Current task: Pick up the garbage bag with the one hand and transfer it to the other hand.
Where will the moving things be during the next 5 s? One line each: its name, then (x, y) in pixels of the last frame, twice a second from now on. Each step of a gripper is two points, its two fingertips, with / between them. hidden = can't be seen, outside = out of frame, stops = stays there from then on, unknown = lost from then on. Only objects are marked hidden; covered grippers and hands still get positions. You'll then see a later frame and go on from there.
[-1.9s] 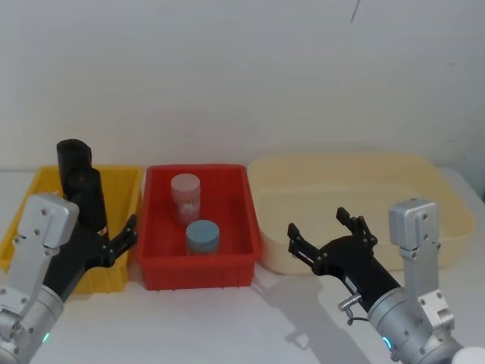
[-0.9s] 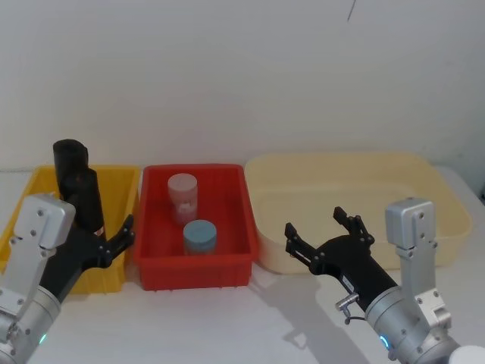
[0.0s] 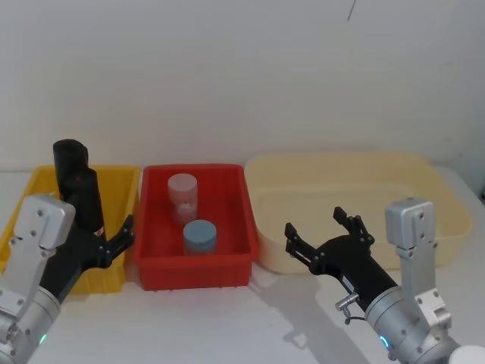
black garbage bag roll: (88, 216) (88, 216) (88, 216) (88, 216) (88, 216) (88, 216) (88, 216) (91, 215) (90, 196) (109, 159) (169, 154)
robot's left gripper: (83, 195)/(135, 217) (66, 205)/(121, 226) (38, 213)/(96, 228) (37, 212)/(93, 224) (43, 199)/(96, 211) (53, 189)/(103, 202) (69, 185)/(115, 198) (79, 180)/(110, 189) (80, 159)/(106, 168) (103, 120)/(129, 134) (167, 113)/(190, 129)

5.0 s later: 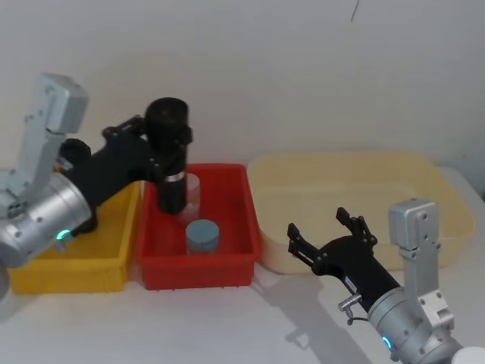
black garbage bag roll: (169, 154) (208, 168) (227, 177) (233, 180) (235, 180) stops
robot's left gripper: (167, 113)/(190, 129) (213, 130)/(234, 146) (231, 138)/(252, 154) (237, 141)/(258, 157) stops
robot's right gripper: (288, 223)/(335, 207) (288, 223)/(335, 207) (288, 223)/(335, 207) (274, 223)/(322, 204) (253, 226)/(299, 205) (246, 216)/(291, 200) (232, 222)/(278, 206) (230, 222)/(276, 207) (225, 221)/(272, 205) (221, 220)/(266, 204) (216, 214)/(262, 199)

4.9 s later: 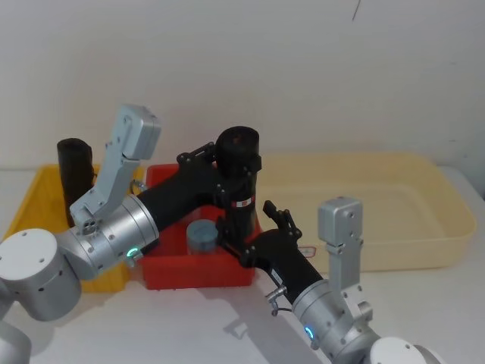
black garbage bag roll: (239, 181) (239, 181) (237, 181) (238, 180) (246, 175) (265, 163) (305, 146) (335, 183) (359, 213) stops
robot's left gripper: (239, 141)/(260, 158) (239, 141)/(260, 158) (239, 141)/(260, 158) (239, 141)/(260, 158) (233, 137)/(266, 163) (230, 135)/(268, 166) (230, 135)/(268, 166) (230, 135)/(268, 166) (219, 133)/(259, 163) (172, 137)/(219, 164) (103, 153)/(159, 176)
robot's right gripper: (217, 215)/(263, 200) (211, 210)/(257, 195) (207, 208)/(248, 193) (221, 197)/(245, 190) (227, 191)/(249, 184) (245, 180)/(267, 175) (291, 161)/(313, 160) (338, 148)/(376, 150) (363, 126)/(412, 128) (338, 117)/(389, 114) (282, 144)/(331, 133)

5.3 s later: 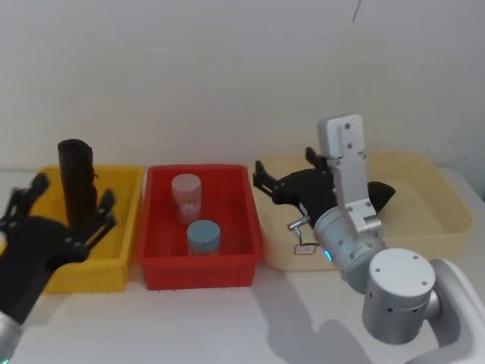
blue-lidded jar: (202, 242) (202, 242) (202, 242) (202, 242) (202, 242) (202, 242) (201, 242) (200, 240) (204, 224) (244, 180) (276, 144)
robot's left gripper: (48, 171)/(112, 190) outside/(51, 213) outside/(31, 220) outside/(25, 223) stops
robot's right gripper: (256, 161)/(304, 147) (230, 187)/(275, 166) (216, 211)/(258, 186) (206, 231)/(245, 202) (192, 235)/(231, 205) (181, 239)/(219, 210) (175, 245)/(213, 217) (181, 237)/(207, 220) (187, 213)/(215, 198) (217, 151)/(247, 141) (269, 130)/(299, 122)

